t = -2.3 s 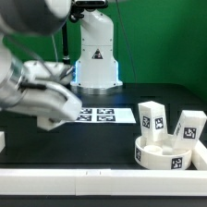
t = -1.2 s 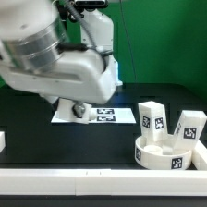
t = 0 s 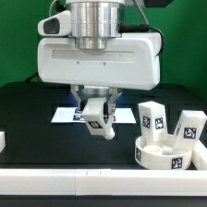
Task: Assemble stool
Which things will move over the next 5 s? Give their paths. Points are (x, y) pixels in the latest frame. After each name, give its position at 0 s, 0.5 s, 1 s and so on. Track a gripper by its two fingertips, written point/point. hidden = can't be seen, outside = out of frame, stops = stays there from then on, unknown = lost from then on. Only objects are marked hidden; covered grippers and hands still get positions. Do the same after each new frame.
white stool leg: (98, 118) (103, 117) (107, 116) (121, 120) (135, 117) (145, 114) (145, 117) (151, 117) (163, 121) (160, 121) (156, 121)
gripper: (87, 111)/(105, 113) (87, 109)/(107, 111) (98, 109)/(118, 111) (118, 110)/(140, 112) (120, 109)/(141, 111) (131, 101)/(152, 103) (141, 102)/(162, 103) (139, 103)/(160, 104) (156, 107)/(175, 108) (151, 107)/(171, 108) (149, 107)/(168, 109)

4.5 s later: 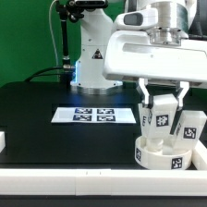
white stool leg: (160, 121) (156, 121) (157, 125) (157, 128) (158, 130) (159, 131) stops
gripper: (151, 107)/(171, 108) (149, 107)/(168, 109) (150, 112)/(169, 114) (150, 116)/(169, 118) (150, 117)/(169, 119) (141, 114)/(176, 118) (144, 96)/(183, 98) (144, 97)/(184, 98) (139, 102)/(179, 101) (139, 103)/(178, 102) (141, 108)/(171, 104)

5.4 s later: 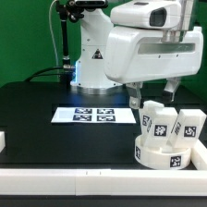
white stool leg: (159, 131) (159, 131) (159, 131) (157, 133) (155, 134) (154, 135) (153, 135) (150, 135) (148, 136) (147, 136) (152, 136)
round white stool seat: (163, 152) (163, 152) (163, 152) (161, 154) (159, 155) (158, 156) (158, 157) (158, 157) (158, 157) (159, 156) (162, 156)
white stool leg: (152, 122) (152, 122) (152, 122) (150, 124) (148, 125) stops
white stool leg: (188, 130) (188, 130) (188, 130) (186, 132) (184, 133) (183, 133) (182, 134) (183, 134) (183, 134) (183, 134) (185, 132)
gripper: (140, 107)/(163, 101) (146, 112)/(154, 103) (150, 117)/(153, 107) (155, 122)/(156, 113) (152, 121)/(154, 115) (149, 120)/(156, 116) (145, 119)/(161, 118) (143, 118)/(163, 120) (144, 117)/(165, 121) (140, 119)/(158, 124) (154, 119)/(165, 124)

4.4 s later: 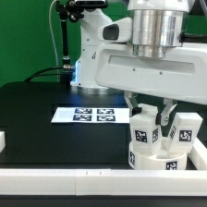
white stool leg: (146, 136) (151, 136) (156, 136) stops
round white stool seat: (158, 157) (161, 156) (164, 155) stops
white stool leg: (183, 134) (185, 133) (187, 131) stops
gripper: (140, 119)/(158, 123) (151, 119)/(163, 124) (162, 119)/(166, 125) (165, 113)/(168, 122) (166, 101)/(183, 108) (156, 103)/(191, 108) (151, 105)/(193, 107) (144, 109)/(185, 108) (143, 113)/(177, 109) (151, 117)/(170, 109) (153, 126)/(162, 116)

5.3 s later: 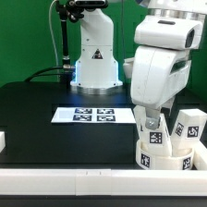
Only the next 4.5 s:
white stool leg: (157, 136) (154, 137) (154, 137) (155, 137) (157, 137) (160, 138) (164, 139) (169, 139) (173, 138) (177, 137)
round white stool seat: (165, 155) (163, 157) (162, 158) (162, 158) (162, 158) (163, 158) (165, 158) (165, 157) (165, 156) (164, 155)
white stool leg: (148, 126) (147, 128) (147, 128) (147, 128) (148, 128) (148, 128) (147, 129) (146, 129) (145, 129) (144, 129)
white stool leg: (188, 131) (187, 133) (187, 134) (187, 135) (188, 135) (189, 135) (189, 133) (187, 131) (183, 128) (180, 124)
gripper: (154, 127)/(163, 119) (155, 125)/(162, 120) (151, 123)/(165, 121) (147, 121)/(168, 123) (149, 120)/(171, 124) (152, 119)/(171, 125) (158, 121)/(168, 126) (166, 121)/(165, 123) (171, 121)/(164, 124) (182, 121)/(170, 124)

